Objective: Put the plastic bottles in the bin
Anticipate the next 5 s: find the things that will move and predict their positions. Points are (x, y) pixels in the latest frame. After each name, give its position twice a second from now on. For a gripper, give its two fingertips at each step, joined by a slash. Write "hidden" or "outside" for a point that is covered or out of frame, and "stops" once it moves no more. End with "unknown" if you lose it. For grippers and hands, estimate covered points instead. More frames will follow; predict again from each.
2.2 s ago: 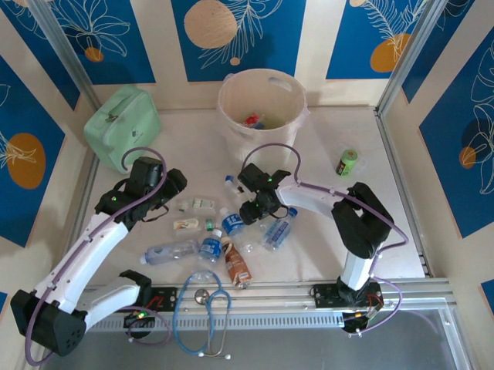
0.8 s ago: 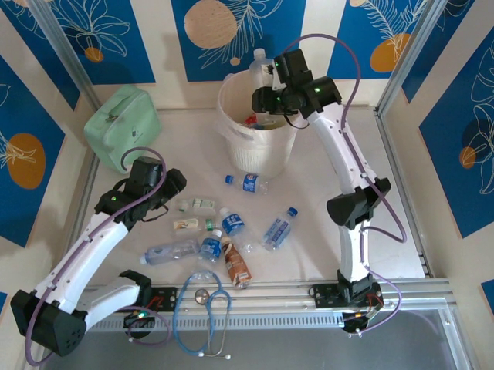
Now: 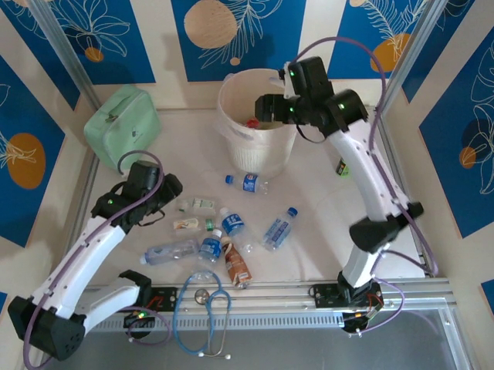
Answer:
clear bottle with pale label: (170, 252) (170, 252) (170, 252) (170, 252) (170, 252) (171, 250) (173, 247) (176, 243) (176, 241) stops
blue-label bottle with white cap: (236, 230) (236, 230) (236, 230) (236, 230) (236, 230) (242, 227) (245, 226) stops
small bottle with green neck band: (197, 225) (197, 225) hidden (197, 225) (197, 225) (202, 221) (203, 221) (203, 221) (202, 221) (207, 222) (208, 222)
robot's left gripper: (156, 198)/(174, 185) (160, 220)/(180, 210) (193, 235)/(217, 239) (152, 255)/(176, 240) (154, 263)/(170, 238) (161, 261)/(174, 238) (163, 256)/(173, 238) (154, 241)/(167, 221) (156, 242)/(169, 222) (158, 242)/(168, 226) (155, 238)/(163, 226)
robot's right gripper: (261, 110)/(287, 110) (283, 164)/(308, 164) (300, 181)/(324, 188) (300, 181)/(322, 189) (298, 180)/(320, 188) (298, 182)/(320, 190) (299, 182)/(321, 190) stops

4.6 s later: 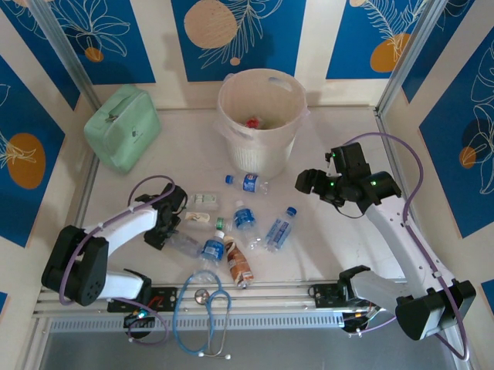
clear bottle with pale label: (176, 240) (174, 239) (176, 143) (206, 109) (242, 90) (255, 96) (262, 108) (266, 116) stops
robot's left gripper: (158, 242)/(168, 227) (153, 237)/(162, 224) (149, 131)/(159, 118) (202, 78)/(210, 66) (232, 70)/(239, 57) (239, 86)/(250, 69) (210, 83)/(226, 69) (179, 170)/(199, 163) (173, 185)/(193, 179) (173, 189)/(193, 183) (173, 192)/(193, 186)
robot's right gripper: (301, 185)/(322, 193) (303, 184)/(323, 192) (305, 183)/(325, 192) (306, 182)/(325, 191) (307, 184)/(327, 193) (307, 186)/(327, 195) (287, 207)/(310, 217) (278, 218)/(302, 228) (274, 223)/(296, 232) (275, 226)/(292, 232) (279, 224)/(293, 229)

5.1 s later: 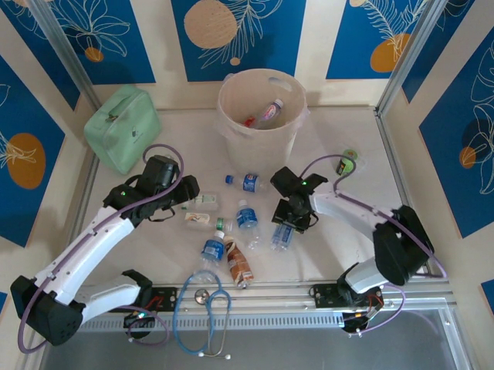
clear bottle with blue cap: (285, 229) (275, 164) (276, 111) (269, 98) (258, 119) (246, 123) stops
blue-label bottle with white cap: (211, 257) (211, 257) (211, 257) (211, 257) (211, 257) (211, 257) (211, 257) (211, 257) (211, 257) (210, 257) (208, 244)
robot's left gripper: (173, 192)/(193, 186) (175, 194)/(194, 188) (175, 196)/(194, 190) (175, 198)/(194, 191) (175, 199)/(194, 192) (180, 203)/(201, 199) (195, 231)/(219, 237) (195, 251)/(218, 259) (197, 256)/(219, 264) (201, 257)/(217, 263) (198, 244)/(214, 250)
robot's right gripper: (281, 223)/(294, 228) (271, 154)/(284, 160) (274, 102)/(285, 109) (268, 87)/(279, 94) (269, 87)/(286, 98) (272, 106)/(290, 114) (283, 171)/(303, 176) (285, 182)/(305, 187) (288, 183)/(308, 189) (292, 181)/(311, 188) (293, 180)/(312, 187)

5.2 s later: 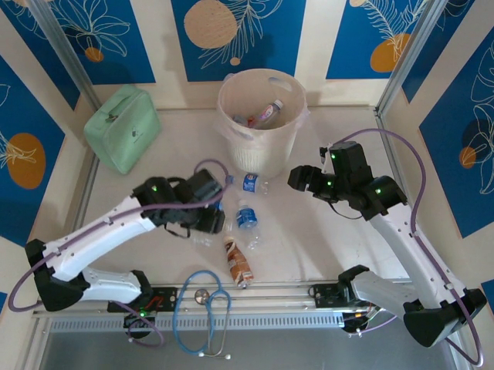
blue-label bottle with white cap: (208, 216) (240, 104) (241, 86) (263, 115) (267, 121) stops
brown-label bottle: (239, 264) (239, 264) (239, 264) (239, 264) (239, 264) (239, 264) (239, 264) (239, 264) (240, 261) (260, 171) (273, 96)
robot's left gripper: (199, 218)/(217, 222) (230, 109)/(249, 109) (234, 91)/(253, 86) (232, 90)/(255, 83) (188, 122)/(215, 118) (165, 200)/(190, 195) (160, 204)/(186, 198) (158, 213)/(183, 206) (160, 215)/(183, 208) (162, 211)/(185, 204) (173, 208)/(194, 201)
robot's right gripper: (293, 179)/(311, 186) (292, 184)/(311, 190) (281, 205)/(300, 210) (282, 205)/(302, 210) (257, 233)/(279, 230) (241, 263)/(263, 254) (233, 270)/(254, 261) (235, 277)/(254, 267) (235, 274)/(250, 266) (228, 201)/(244, 196) (261, 102)/(276, 105)

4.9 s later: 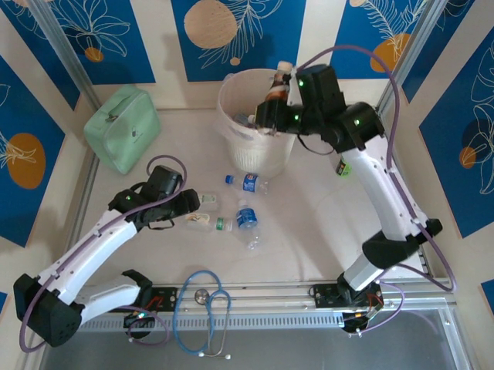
brown-label bottle: (276, 99) (265, 83) (263, 98) stops
blue-label bottle with white cap: (248, 224) (248, 224) (248, 224) (248, 224) (248, 224) (248, 224) (248, 224) (246, 216) (242, 203) (239, 129) (244, 91)
robot's left gripper: (171, 208)/(193, 201) (175, 207)/(196, 201) (176, 207)/(198, 201) (195, 212)/(218, 209) (223, 214)/(247, 213) (235, 215)/(258, 214) (239, 218)/(259, 217) (241, 219)/(257, 218) (237, 195)/(256, 196) (228, 117)/(248, 114) (232, 78)/(250, 70)
robot's right gripper: (260, 116)/(276, 118) (250, 97)/(267, 103) (248, 99)/(270, 106) (274, 138)/(296, 140) (295, 196)/(316, 200) (306, 197)/(326, 204) (306, 198)/(326, 206) (307, 198)/(326, 205) (304, 198)/(323, 206) (298, 201)/(316, 208) (290, 207)/(308, 213)

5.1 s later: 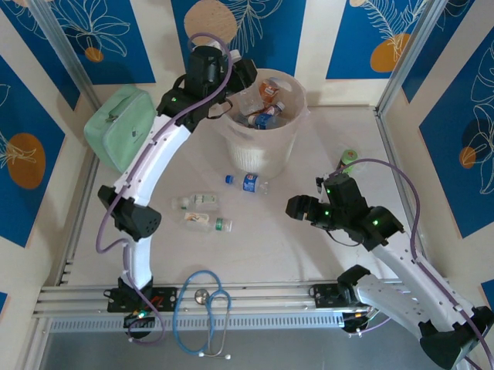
blue-label bottle with white cap: (245, 86) (254, 115) (249, 108) (245, 103) stops
small Pepsi bottle: (248, 183) (248, 183) (248, 183) (247, 184) (245, 184) (243, 185) (241, 185) (242, 185) (242, 186) (252, 161) (265, 129)
robot's left gripper: (233, 76)/(250, 68) (231, 87)/(251, 77) (200, 92)/(222, 84) (170, 178)/(189, 168) (171, 198)/(188, 188) (171, 199)/(188, 188) (171, 199)/(188, 188) (170, 198)/(187, 187) (167, 197)/(185, 186) (163, 203)/(182, 190) (161, 202)/(180, 190)
robot's right gripper: (289, 207)/(308, 213) (290, 206)/(308, 212) (279, 199)/(300, 203) (270, 188)/(288, 191) (256, 186)/(274, 185) (244, 192)/(263, 188) (239, 198)/(260, 192) (236, 193)/(259, 189) (239, 197)/(254, 193) (238, 203)/(254, 198) (257, 148)/(274, 146)

